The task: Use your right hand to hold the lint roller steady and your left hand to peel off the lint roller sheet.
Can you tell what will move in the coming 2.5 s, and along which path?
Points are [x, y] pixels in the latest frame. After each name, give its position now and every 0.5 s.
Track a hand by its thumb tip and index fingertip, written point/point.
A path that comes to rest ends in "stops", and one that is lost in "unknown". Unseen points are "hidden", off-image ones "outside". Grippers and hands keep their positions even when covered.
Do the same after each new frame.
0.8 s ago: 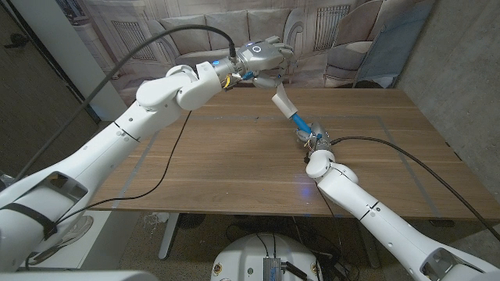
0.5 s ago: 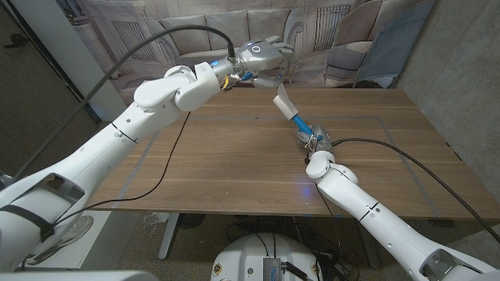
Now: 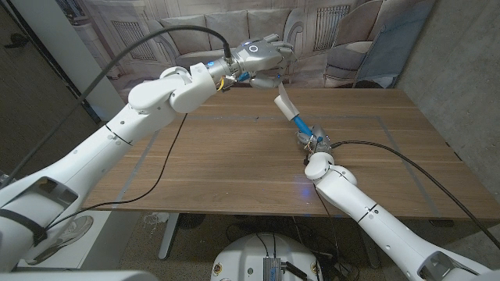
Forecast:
lint roller with blue handle: [294, 116] [296, 114] [299, 111] [302, 109] [305, 110] [308, 110]
white lint roller sheet: [284, 94] [284, 92] [286, 90] [287, 91] [289, 100] [291, 109]
right robot hand: [300, 135]/[315, 128] [302, 133]/[316, 127] [304, 131]/[318, 125] [306, 129]/[321, 123] stops

